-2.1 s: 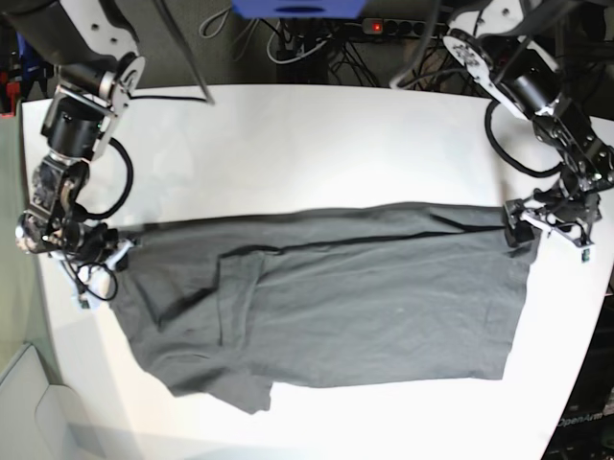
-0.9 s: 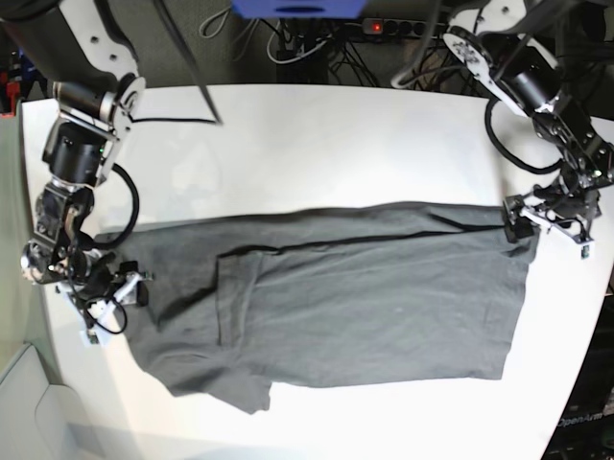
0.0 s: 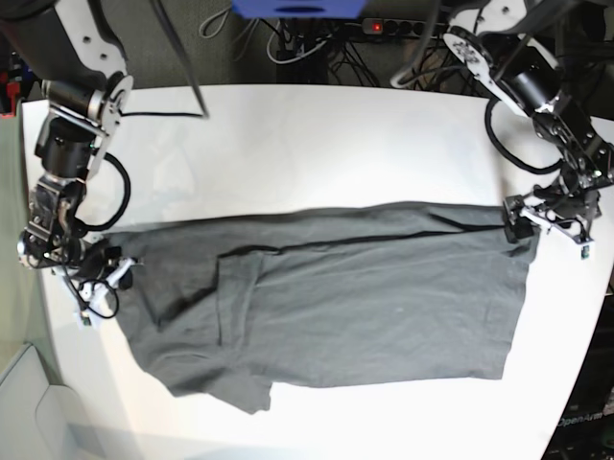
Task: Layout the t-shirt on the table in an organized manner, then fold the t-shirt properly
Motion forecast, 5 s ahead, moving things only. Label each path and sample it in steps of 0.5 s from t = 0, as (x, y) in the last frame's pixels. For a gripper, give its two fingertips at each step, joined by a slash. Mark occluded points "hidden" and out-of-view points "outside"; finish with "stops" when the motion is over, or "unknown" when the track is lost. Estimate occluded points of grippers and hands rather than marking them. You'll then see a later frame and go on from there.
robot's left gripper: (554, 227)/(509, 237) (554, 228)/(509, 237) (553, 228)/(507, 237) (554, 224)/(508, 234) (554, 224)/(508, 234) (554, 225)/(508, 234) (553, 224)/(508, 234) (554, 224)/(508, 234) (558, 233)/(511, 242) (530, 223)/(484, 233) (528, 225)/(482, 235)
robot's right gripper: (133, 284)/(127, 285) (142, 284)/(122, 286) (147, 280)/(144, 280) (138, 280)/(137, 280) (148, 288)/(123, 292) (149, 281)/(131, 283) (134, 289)/(132, 290) (126, 285)/(124, 286) (123, 276)/(108, 278) (127, 277)/(110, 279) (121, 260)/(104, 263)

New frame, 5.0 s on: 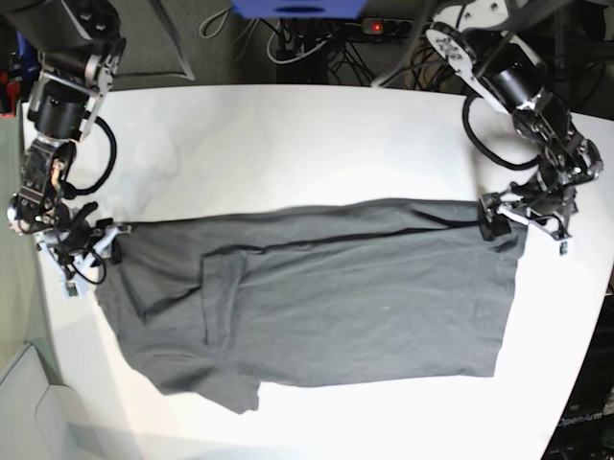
dark grey t-shirt: (315, 297) (316, 280) (318, 264) (320, 243) (323, 220) (326, 196) stops
robot's left gripper: (529, 225)/(484, 234) (496, 235)/(481, 237) (504, 212)/(501, 212) (541, 151)/(538, 151) (542, 136)/(539, 136) (553, 128)/(526, 125) (562, 161)/(516, 158) (567, 244)/(522, 245) (554, 247)/(515, 250) (537, 284)/(501, 291) (529, 281)/(496, 294)
robot's right gripper: (122, 261)/(104, 264) (124, 254)/(106, 256) (113, 238)/(111, 239) (117, 167)/(114, 169) (115, 149)/(112, 150) (119, 156)/(98, 165) (108, 216)/(80, 226) (137, 276)/(112, 282) (164, 273)/(140, 277) (154, 275)/(152, 275) (154, 275)/(152, 275)

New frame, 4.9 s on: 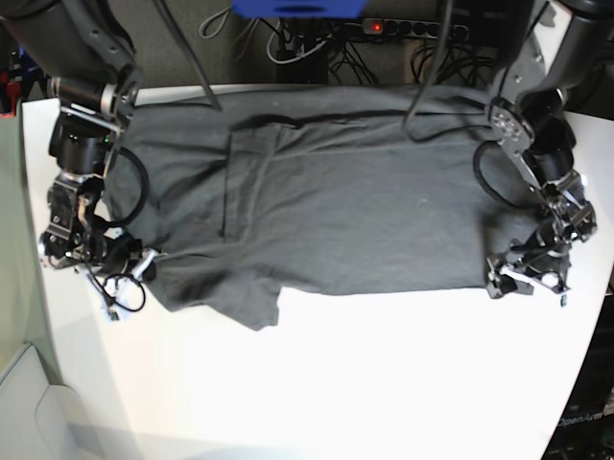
dark grey t-shirt: (326, 196) (329, 196) (328, 198) (326, 198) (321, 189) (320, 174) (319, 159) (318, 154) stops
robot's left gripper: (526, 282)/(493, 294) (541, 277)/(508, 292) (496, 286)/(488, 289) (484, 281)/(483, 281) (512, 265)/(511, 265) (535, 244)/(534, 244) (532, 208)/(531, 208) (519, 187)/(517, 187) (530, 176)/(494, 174) (554, 170)/(523, 175) (550, 172)/(519, 177)
robot's right gripper: (154, 275)/(152, 275) (155, 275)/(153, 275) (155, 275)/(153, 275) (156, 275)/(154, 275) (139, 274)/(137, 275) (136, 248)/(134, 249) (126, 214)/(124, 215) (131, 184)/(129, 185) (128, 167)/(106, 180) (132, 196)/(108, 209) (189, 246)/(158, 265)

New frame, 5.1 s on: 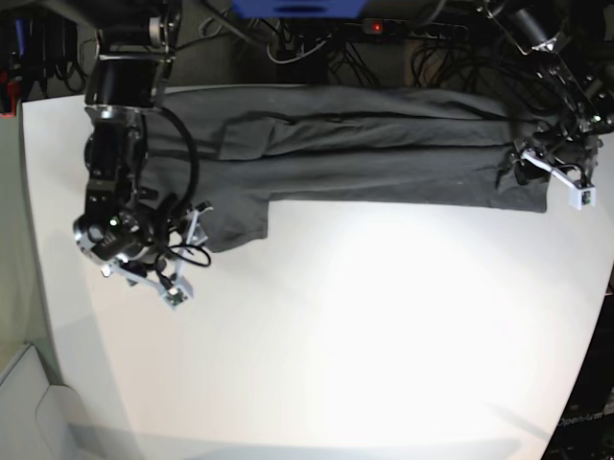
robot's left gripper: (550, 172)/(519, 177) (548, 171)/(517, 177) (547, 171)/(516, 177) (548, 171)/(517, 177) (548, 171)/(517, 177) (550, 172)/(503, 175) (551, 173)/(504, 176) (558, 172)/(509, 174) (548, 166)/(500, 169) (538, 169)/(509, 172) (519, 166)/(516, 167)
robot's right gripper: (200, 241)/(169, 260) (226, 233)/(200, 247) (193, 244)/(191, 246) (187, 154)/(185, 155) (199, 127)/(197, 128) (176, 111)/(147, 125) (125, 120)/(96, 129) (132, 157)/(102, 164) (137, 157)/(108, 164) stops

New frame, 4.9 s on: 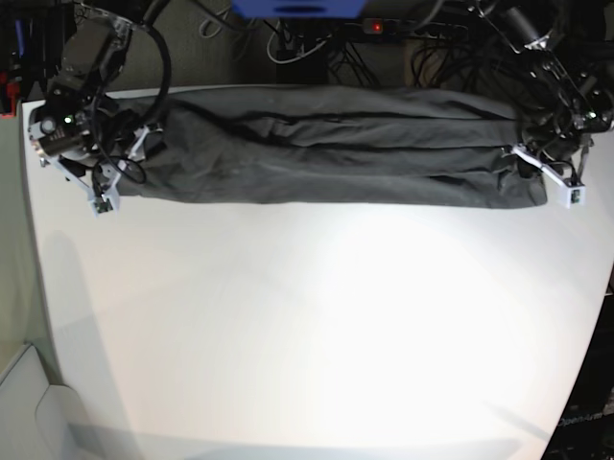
dark grey t-shirt: (319, 147) (297, 146) (269, 146) (262, 145) (255, 145) stops
robot's left gripper: (522, 169)/(519, 169) (470, 190)/(466, 188) (320, 177)/(316, 175) (263, 167)/(259, 165) (283, 177)/(253, 158) (282, 197)/(250, 178) (330, 184)/(330, 183) (284, 139)/(284, 139) (332, 167)/(332, 167) (392, 148)/(392, 148) (390, 157)/(390, 157)
robot's right gripper: (137, 157)/(108, 164) (137, 157)/(108, 165) (145, 161)/(116, 170) (144, 162)/(115, 171) (144, 161)/(115, 170) (144, 165)/(115, 174) (140, 167)/(111, 175) (139, 170)/(110, 179) (138, 175)/(109, 184) (141, 175)/(105, 185) (127, 174)/(91, 178)

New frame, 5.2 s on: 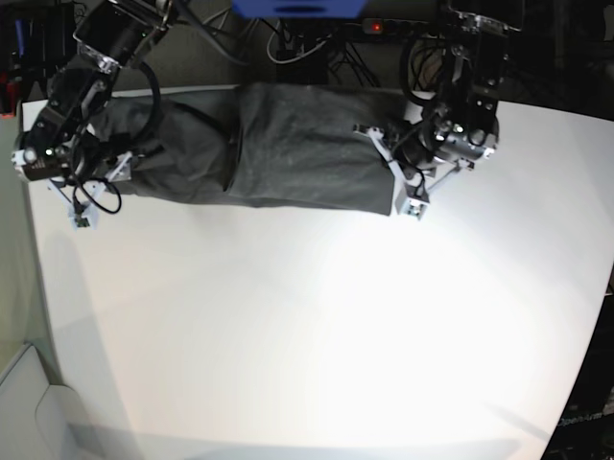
dark grey t-shirt: (252, 148) (253, 149) (254, 149) (255, 150) (275, 156) (300, 159) (351, 157) (371, 149) (371, 146) (367, 143) (365, 142)
robot's left gripper: (390, 159)/(390, 159) (391, 159)/(391, 159) (391, 160)/(391, 160) (401, 164)/(401, 164) (416, 186)/(416, 186) (496, 174)/(495, 175) (522, 134)/(522, 134) (502, 116)/(502, 116) (478, 147)/(478, 147) (431, 188)/(431, 188) (452, 183)/(452, 183)
robot's right gripper: (127, 168)/(92, 171) (130, 150)/(95, 154) (141, 143)/(108, 146) (141, 151)/(136, 151) (161, 194)/(155, 195) (210, 211)/(205, 213) (320, 191)/(316, 195) (351, 176)/(347, 181) (352, 174)/(347, 179) (368, 160)/(364, 166) (385, 150)/(380, 157)

